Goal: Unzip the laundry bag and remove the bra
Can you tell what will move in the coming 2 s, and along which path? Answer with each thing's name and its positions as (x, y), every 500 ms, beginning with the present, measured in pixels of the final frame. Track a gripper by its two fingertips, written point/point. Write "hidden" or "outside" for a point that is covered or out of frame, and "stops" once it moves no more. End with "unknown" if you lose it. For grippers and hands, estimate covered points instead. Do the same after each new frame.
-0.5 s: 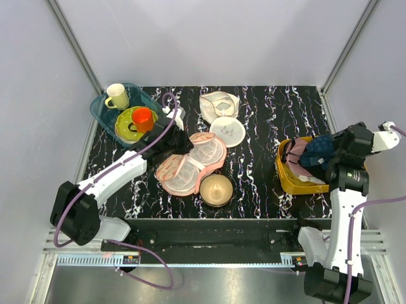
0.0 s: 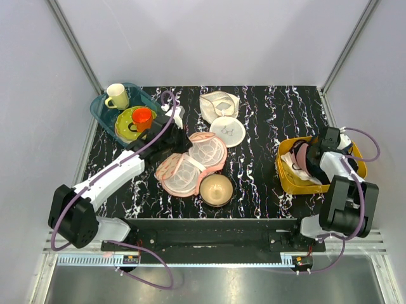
pink mesh laundry bag: (191, 164) (191, 165) (188, 159) (175, 154) (171, 160)
dark blue bra: (327, 163) (322, 157) (321, 158) stops
robot's left gripper: (191, 144)/(191, 144) (191, 143)/(191, 143) (181, 123)/(181, 123) (159, 124)/(159, 124) (151, 141)/(174, 140)
robot's right gripper: (310, 157)/(310, 157) (324, 130)/(324, 130) (315, 126)/(321, 133) (312, 124)/(320, 132) (299, 125)/(313, 140)

